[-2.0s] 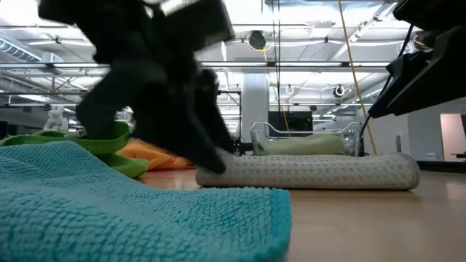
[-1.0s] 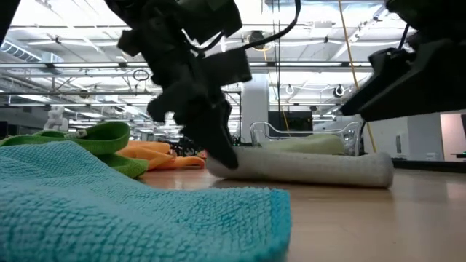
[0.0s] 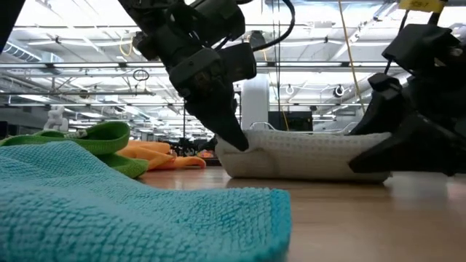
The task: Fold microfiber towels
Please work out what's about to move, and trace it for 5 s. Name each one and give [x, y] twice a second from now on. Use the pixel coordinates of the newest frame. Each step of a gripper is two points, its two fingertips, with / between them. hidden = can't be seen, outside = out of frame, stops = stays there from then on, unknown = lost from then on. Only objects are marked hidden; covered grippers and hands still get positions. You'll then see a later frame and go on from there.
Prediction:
beige waffle towel: [302, 156] [299, 111] [295, 84] [285, 98] [286, 108] [286, 118] [287, 125] [289, 126] stops
robot's left gripper: [246, 149]/[245, 148] [263, 94]/[263, 94] [263, 83]/[264, 84] [258, 93]/[258, 94] [260, 110]/[261, 111] [257, 117]/[258, 118] [259, 123]/[259, 125] [262, 123]/[262, 125] [265, 121]/[265, 123] [266, 122]/[266, 123] [265, 121]/[264, 120]
robot's right gripper: [351, 164]/[343, 150] [327, 108]/[326, 106] [317, 70]/[317, 68] [307, 86]/[307, 85] [308, 99]/[308, 98] [307, 109]/[307, 108] [310, 119]/[309, 117] [312, 123]/[310, 120] [314, 124]/[313, 122] stops

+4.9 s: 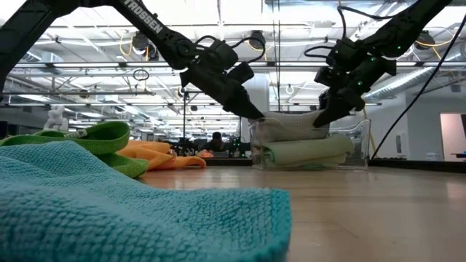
beige waffle towel: [292, 127] [292, 128] [294, 132] [299, 137] [300, 139] [299, 140] [296, 140] stops
robot's left gripper: [264, 121]/[264, 120] [268, 120]/[268, 116] [267, 116]/[268, 113] [282, 97]/[283, 95] [272, 92]/[272, 92] [259, 84]/[259, 84] [264, 79]/[264, 79] [261, 80]/[261, 80] [263, 76]/[264, 76] [249, 89]/[250, 89] [191, 126]/[193, 127]
robot's right gripper: [316, 124]/[313, 123] [320, 121]/[319, 123] [324, 122]/[323, 126] [317, 99]/[317, 102] [300, 115]/[300, 115] [288, 140]/[288, 140] [282, 137]/[282, 137] [308, 121]/[308, 121] [309, 146]/[309, 146] [314, 106]/[314, 106] [328, 60]/[328, 60]

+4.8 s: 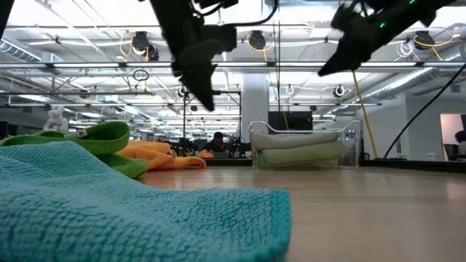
bright green towel: [73, 151] [73, 151] [73, 152] [77, 149] [163, 132] [236, 111] [237, 117] [240, 123] [244, 129] [252, 130] [259, 131]
robot's left gripper: [212, 111]/[212, 111] [154, 122]/[152, 123] [84, 121]/[83, 129] [110, 130]/[111, 132] [186, 61]/[186, 62] [228, 20]/[229, 19] [232, 26]/[232, 25] [239, 39]/[241, 39] [261, 62]/[262, 62] [281, 37]/[283, 35] [255, 26]/[262, 19]
robot's right gripper: [321, 73]/[321, 73] [338, 72]/[338, 72] [338, 83]/[338, 83] [325, 99]/[325, 99] [361, 126]/[361, 126] [403, 124]/[403, 124] [361, 80]/[358, 82] [325, 102]/[319, 108] [263, 68]/[268, 72] [273, 78]/[274, 81] [295, 94]/[295, 94]

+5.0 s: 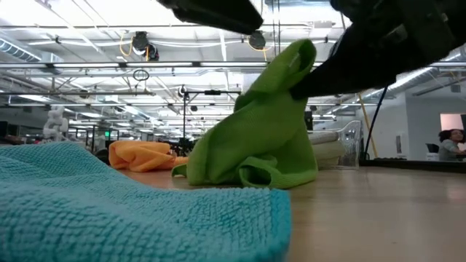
bright green towel: [259, 131] [274, 132] [279, 134] [274, 133] [268, 132] [263, 131] [262, 131] [259, 131] [260, 131] [258, 131] [256, 131]
robot's left gripper: [255, 26]/[262, 19] [258, 69]/[270, 72] [282, 57]/[300, 67] [278, 43]/[279, 43] [271, 44]/[271, 44] [261, 36]/[262, 36] stops
robot's right gripper: [295, 94]/[295, 94] [315, 76]/[315, 76] [302, 82]/[301, 82] [297, 92]/[297, 92] [319, 88]/[319, 95] [286, 113]/[288, 120] [239, 139]/[249, 138] [235, 141]/[239, 141] [265, 144]/[266, 144] [229, 151]/[242, 152] [229, 143]/[230, 143]

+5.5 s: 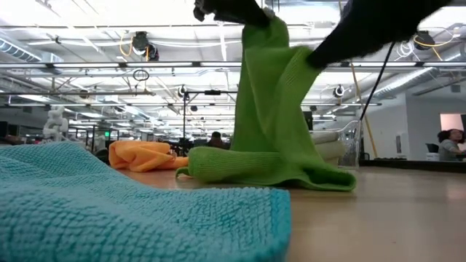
bright green towel: [269, 122] [274, 109] [278, 97] [282, 84] [273, 96] [264, 109] [201, 80] [139, 50] [134, 41] [215, 61] [279, 78]
robot's left gripper: [267, 23]/[268, 23] outside outside outside outside [186, 65]/[186, 65] outside outside [195, 20]/[195, 20] [216, 23]/[216, 23] outside
robot's right gripper: [313, 64]/[313, 64] [350, 6]/[350, 6] outside outside outside [321, 21]/[321, 21] outside outside outside outside outside

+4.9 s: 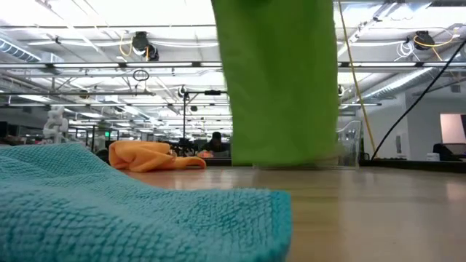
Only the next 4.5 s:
bright green towel: [280, 76] [274, 86] [261, 108] [242, 144] [236, 156] [241, 166] [245, 172] [248, 174] [250, 175] [255, 175]
robot's left gripper: outside outside outside [133, 80]/[133, 80] [135, 128]/[135, 127] [142, 147]/[142, 147] [151, 124]/[155, 121] [188, 124]/[189, 120] [169, 183]/[169, 185] [197, 118]/[198, 116]
robot's right gripper: outside outside outside [383, 128]/[382, 129] [324, 136]/[324, 136] [320, 148]/[320, 148] [321, 119]/[321, 121] [339, 103]/[334, 108] [317, 120]/[316, 121] [281, 149]/[280, 149]

